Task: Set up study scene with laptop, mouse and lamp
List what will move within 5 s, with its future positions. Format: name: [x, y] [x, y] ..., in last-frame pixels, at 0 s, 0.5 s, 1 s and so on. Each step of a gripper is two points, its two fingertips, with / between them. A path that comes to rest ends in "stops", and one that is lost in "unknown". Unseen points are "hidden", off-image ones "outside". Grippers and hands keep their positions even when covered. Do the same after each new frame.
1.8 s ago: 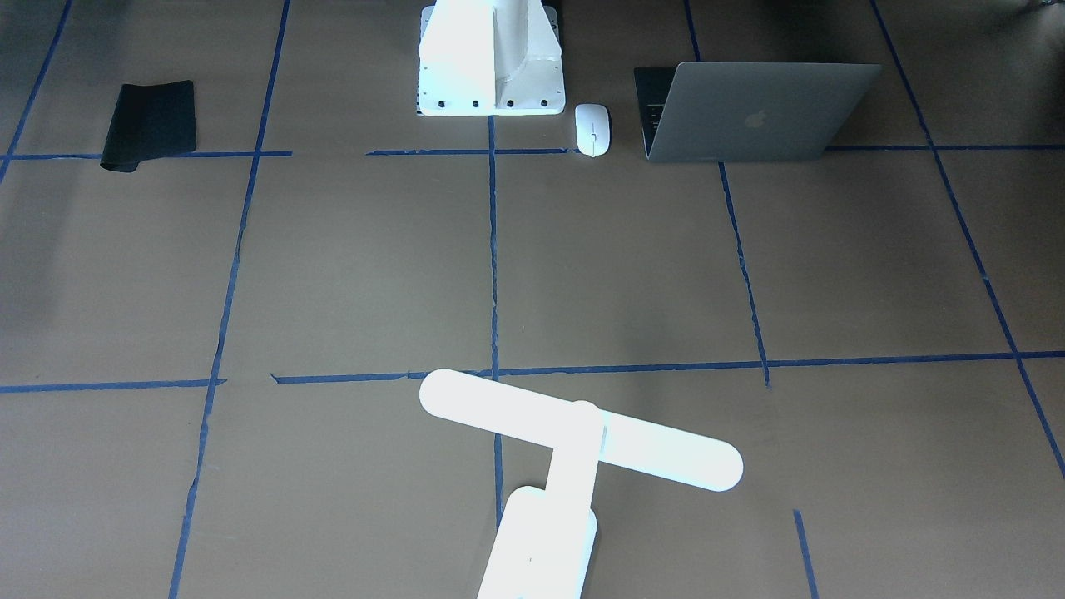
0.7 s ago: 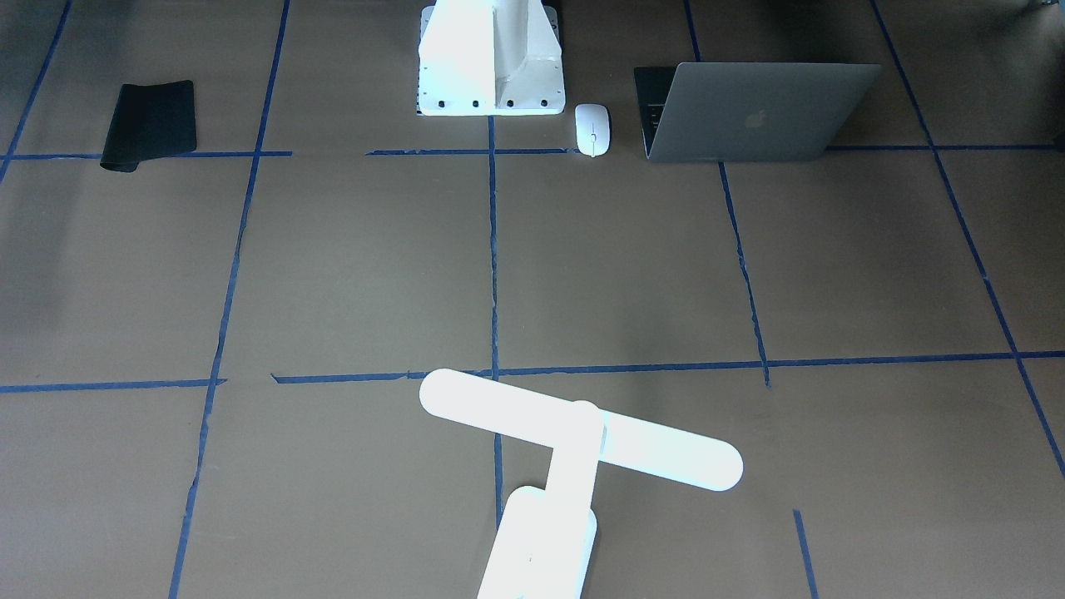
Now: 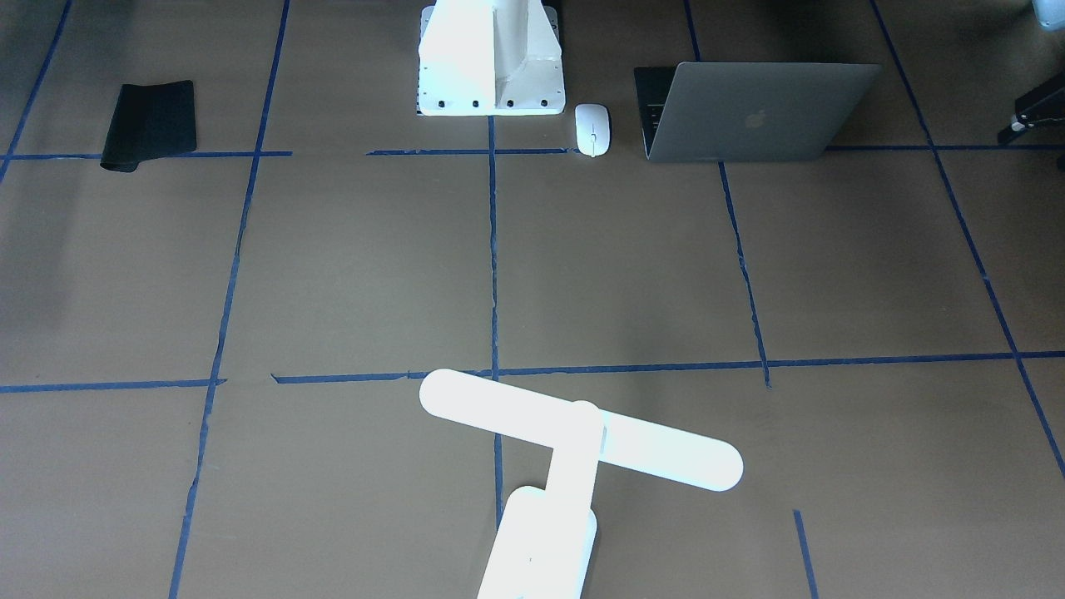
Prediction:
grey laptop: [751, 111] [751, 111] [751, 111] [751, 111] [751, 111] [751, 111] [751, 111] [758, 105] [775, 132] [772, 169] [688, 239]
robot's left gripper: [1049, 165]/[995, 141] [967, 122]/[916, 104] [883, 79]/[835, 85] [819, 63]/[787, 93] [781, 50]/[766, 91] [776, 52]/[773, 95] [765, 70]/[766, 97] [769, 86]/[769, 88] [801, 100]/[801, 102] [776, 156]/[776, 158] [688, 218]/[687, 221]

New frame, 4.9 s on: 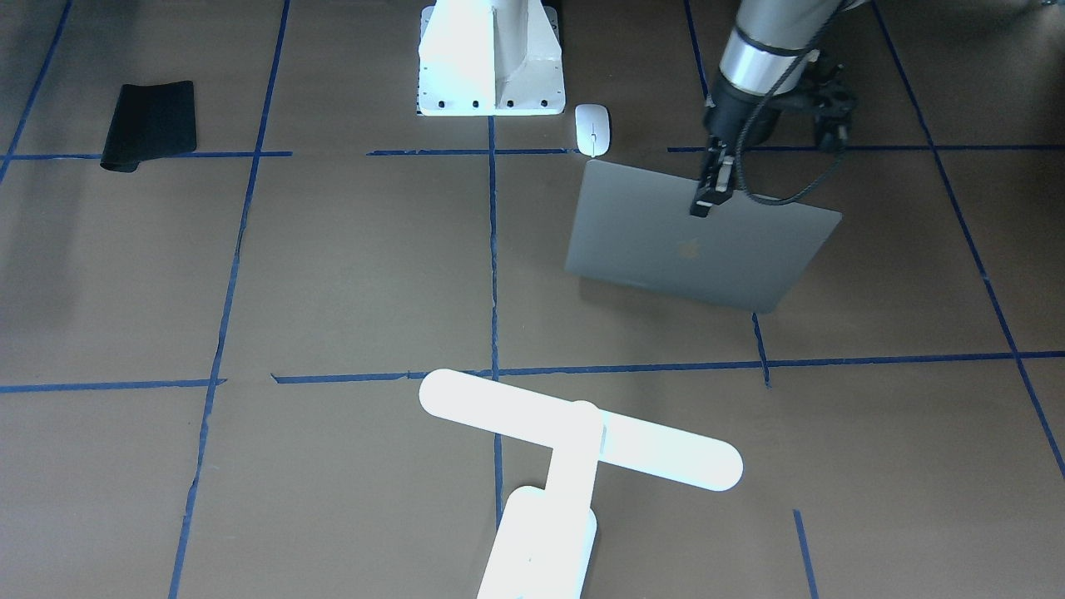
grey laptop: [699, 235] [617, 267] [550, 294] [534, 304] [518, 314] stops
robot's left gripper: [700, 211]/[700, 213] [606, 257]/[606, 260] [511, 287]/[511, 291] [505, 308]/[504, 311] [509, 316]/[509, 319] [517, 333]/[517, 344] [513, 305]/[508, 358] [531, 265]/[526, 319] [539, 215]/[531, 263] [545, 159]/[519, 197] [551, 119]/[511, 140]
robot's right gripper: outside outside outside outside outside outside outside outside outside [58, 172]/[8, 180] [89, 154]/[40, 160]

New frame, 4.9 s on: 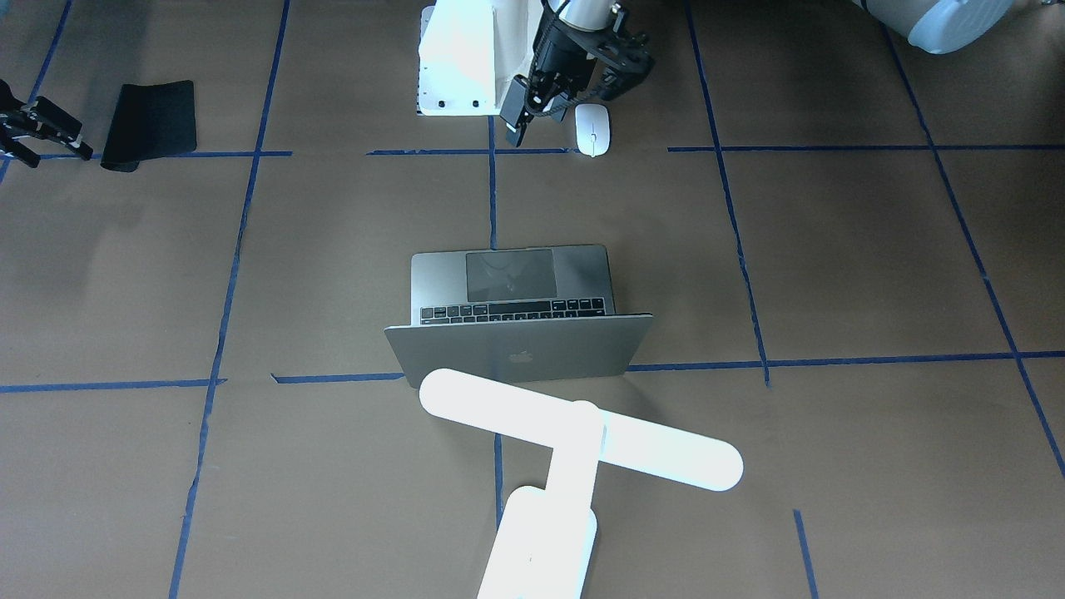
black mouse pad: [151, 123] [151, 123] [151, 123] [151, 123] [158, 124] [166, 125] [206, 173] [259, 239] [312, 306] [322, 319] [326, 326]
robot's left gripper: [553, 122]/[513, 145] [545, 110]/[502, 125] [544, 96]/[500, 110] [545, 90]/[501, 102] [553, 80]/[509, 91] [557, 74]/[513, 83] [574, 82]/[531, 94] [589, 83]/[545, 96] [606, 82]/[556, 90] [623, 85]/[570, 85] [625, 75]/[572, 76]
robot's right gripper: [85, 156]/[36, 162] [112, 143]/[64, 152] [128, 136]/[85, 143] [132, 139]/[96, 144] [128, 142]/[96, 145] [122, 144]/[118, 144] [163, 154]/[162, 154] [215, 215]/[214, 216] [266, 305]/[266, 305] [291, 348]/[290, 348] [301, 350]/[278, 351]

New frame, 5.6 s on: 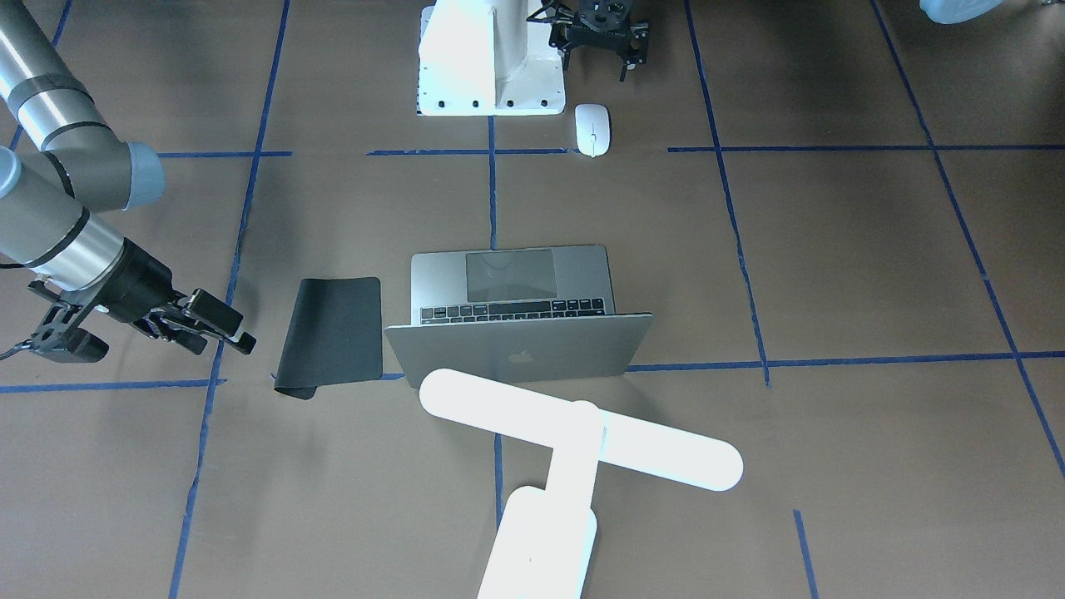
white mouse: [592, 130] [592, 130] [592, 130] [592, 130] [592, 130] [590, 132] [568, 145] [510, 178] [452, 221] [394, 270] [344, 313]
robot's left gripper: [620, 87]/[570, 77] [608, 115]/[559, 109] [614, 123]/[566, 121] [624, 127]/[576, 126] [620, 126]/[573, 125] [612, 128]/[576, 127] [588, 139]/[555, 137] [532, 175]/[496, 169] [450, 229]/[411, 225] [381, 279]/[341, 276] [366, 308]/[326, 305]
robot's right gripper: [251, 345]/[205, 345] [246, 344]/[200, 345] [245, 337]/[200, 338] [244, 332]/[200, 334] [244, 332]/[199, 334] [243, 332]/[198, 334] [240, 331]/[196, 332] [220, 325]/[176, 326] [198, 324]/[156, 323] [186, 326]/[144, 324] [182, 326]/[141, 323]

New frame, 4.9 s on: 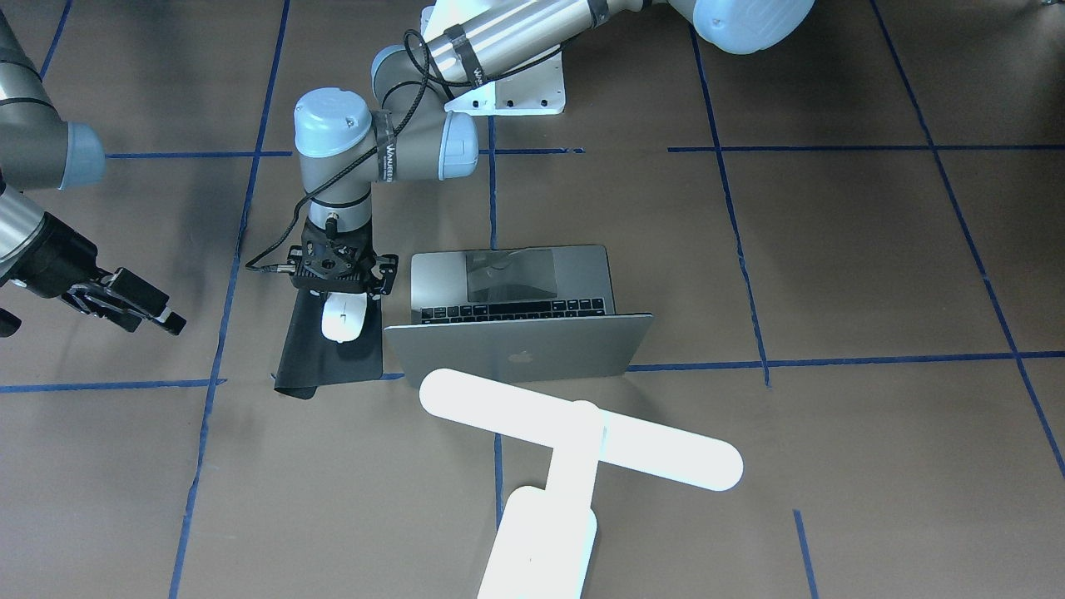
robot's left gripper: [367, 307]/[328, 303] [357, 315]/[317, 311] [348, 314]/[290, 307] [328, 282]/[261, 274] [380, 236]/[311, 225] [527, 228]/[461, 215] [729, 247]/[662, 231] [954, 256]/[882, 236] outside outside outside
robot's right gripper: [183, 326]/[141, 324] [182, 325]/[141, 322] [180, 324]/[138, 321] [178, 326]/[135, 323] [153, 330]/[111, 327] [70, 334]/[27, 333] outside outside outside outside outside

